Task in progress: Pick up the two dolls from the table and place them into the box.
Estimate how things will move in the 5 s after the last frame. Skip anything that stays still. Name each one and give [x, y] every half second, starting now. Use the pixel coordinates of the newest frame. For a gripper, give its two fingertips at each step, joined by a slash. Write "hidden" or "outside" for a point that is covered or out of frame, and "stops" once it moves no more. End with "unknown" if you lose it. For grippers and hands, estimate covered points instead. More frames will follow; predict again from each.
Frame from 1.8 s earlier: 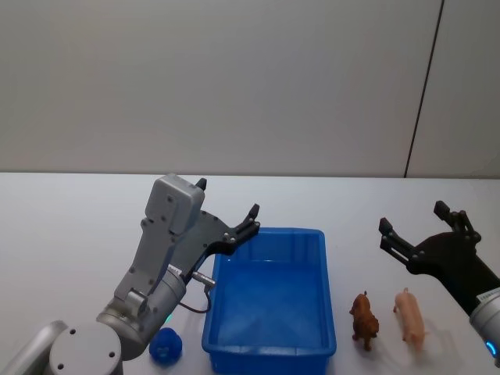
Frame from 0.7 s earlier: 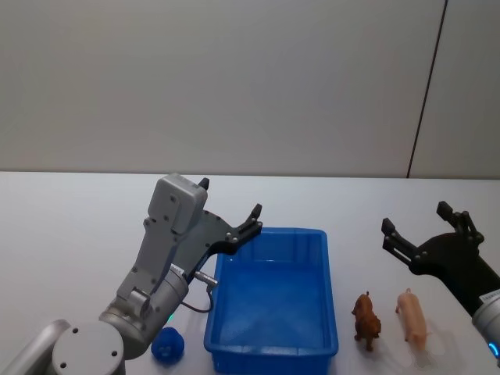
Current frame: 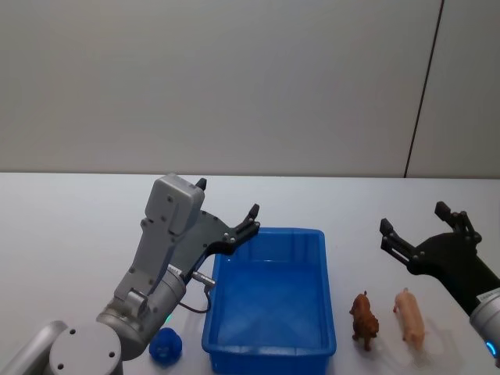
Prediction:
pink toy pig: [411, 318] [411, 318] [411, 318] [411, 318] [411, 318] [411, 316] [413, 304] [415, 293] [393, 266] [349, 253] [290, 281]
robot's right gripper: [383, 227]/[434, 210] [395, 247]/[446, 231] [403, 276]/[454, 261] [400, 298]/[450, 285] [395, 312]/[444, 300] [392, 324]/[430, 315] [402, 333]/[419, 330] [402, 314]/[419, 310] [385, 280]/[402, 275] [342, 268]/[357, 260] [284, 280]/[308, 264]

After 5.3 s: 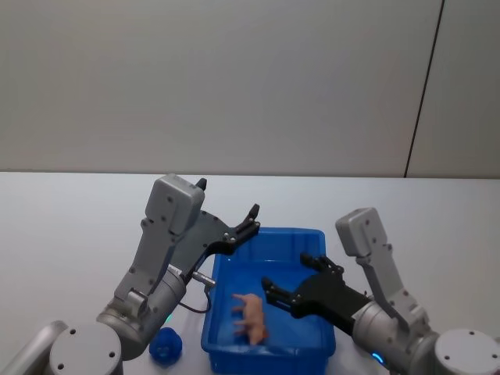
brown toy lion: hidden hidden [365, 320] [365, 320] [365, 320] [365, 320] [365, 319] [364, 308] [352, 274] [320, 268] [286, 326]
robot's right gripper: [264, 285]/[299, 261] [274, 278]/[316, 252] [314, 279]/[359, 255] [344, 298]/[388, 274] [352, 324]/[395, 298] [348, 334]/[388, 309] [349, 328]/[373, 313] [353, 319]/[370, 309] [342, 282]/[360, 271] [310, 268]/[329, 256] [289, 287]/[321, 263]

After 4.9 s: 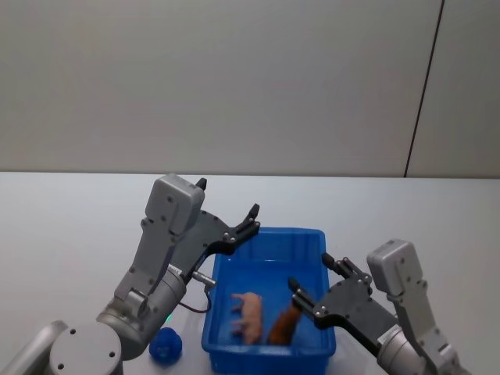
robot's left gripper: [202, 181]/[252, 205] [202, 181]/[252, 205] [202, 181]/[252, 205] [202, 181]/[252, 206] [191, 186]/[241, 209] [160, 212]/[212, 228] [139, 243]/[191, 254] [135, 271]/[185, 281] [133, 298]/[182, 308] [134, 314]/[183, 324] [141, 327]/[184, 335]
robot's right gripper: [291, 284]/[320, 263] [296, 284]/[340, 256] [343, 269]/[392, 248] [382, 265]/[435, 250] [394, 265]/[448, 251] [398, 265]/[452, 252] stops

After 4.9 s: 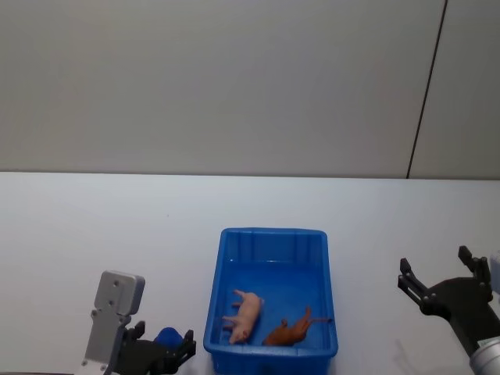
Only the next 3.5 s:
round blue toy: [166, 346] [168, 345] [180, 315] [193, 285] [205, 255] [242, 260] [263, 325] [259, 327]
robot's left gripper: [139, 325]/[185, 334] [152, 335]/[177, 339] [160, 328]/[172, 331] [168, 283]/[176, 285] [199, 250]/[204, 252] [233, 234]/[249, 243] [257, 224]/[291, 249] [263, 220]/[304, 254]

